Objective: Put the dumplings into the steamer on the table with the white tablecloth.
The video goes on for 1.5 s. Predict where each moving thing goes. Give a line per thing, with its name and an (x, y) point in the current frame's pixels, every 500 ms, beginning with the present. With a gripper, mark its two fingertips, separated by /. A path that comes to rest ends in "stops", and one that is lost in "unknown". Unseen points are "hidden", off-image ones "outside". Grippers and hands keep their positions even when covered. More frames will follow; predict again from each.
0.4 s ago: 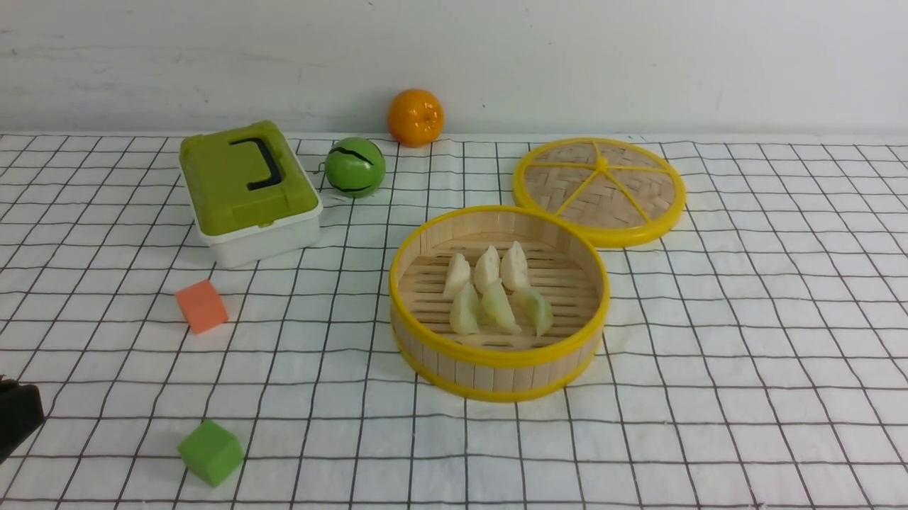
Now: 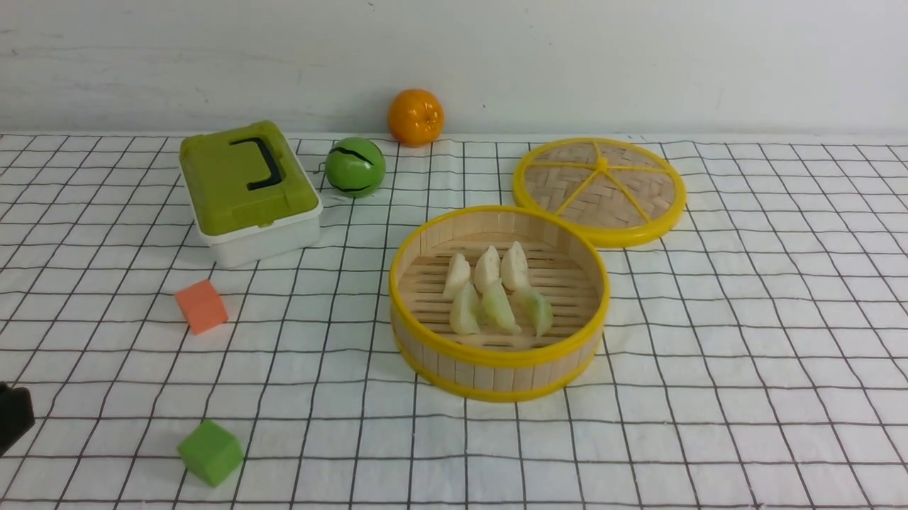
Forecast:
robot's left gripper: (7, 393)/(21, 397) outside outside outside

